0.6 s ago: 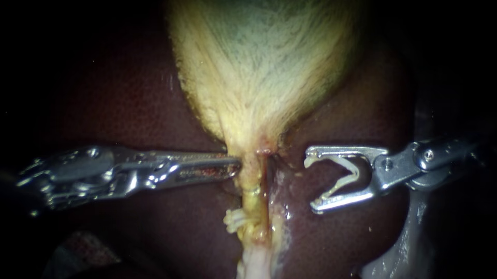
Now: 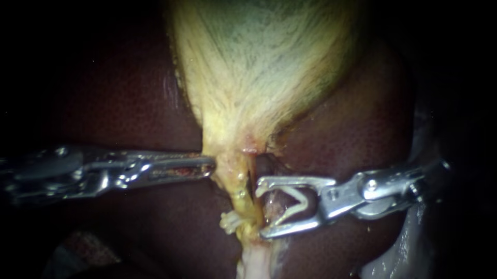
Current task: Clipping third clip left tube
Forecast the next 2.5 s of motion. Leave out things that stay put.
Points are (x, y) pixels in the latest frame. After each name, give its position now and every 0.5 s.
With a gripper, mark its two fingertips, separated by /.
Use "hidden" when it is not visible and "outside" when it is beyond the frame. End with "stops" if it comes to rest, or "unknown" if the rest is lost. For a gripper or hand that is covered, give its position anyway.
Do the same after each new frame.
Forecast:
white surgical clip: (283, 206) (263, 198) (248, 217) (241, 212) (237, 201) (232, 190)
yellowish duct tube: (240, 192) (232, 192) (229, 195) (229, 194) (230, 192) (231, 190)
right gripper: (259, 181)/(262, 234) (243, 174)/(244, 222) (233, 194)/(230, 244) (227, 191)/(222, 235) (223, 182)/(214, 218) (218, 172)/(207, 202)

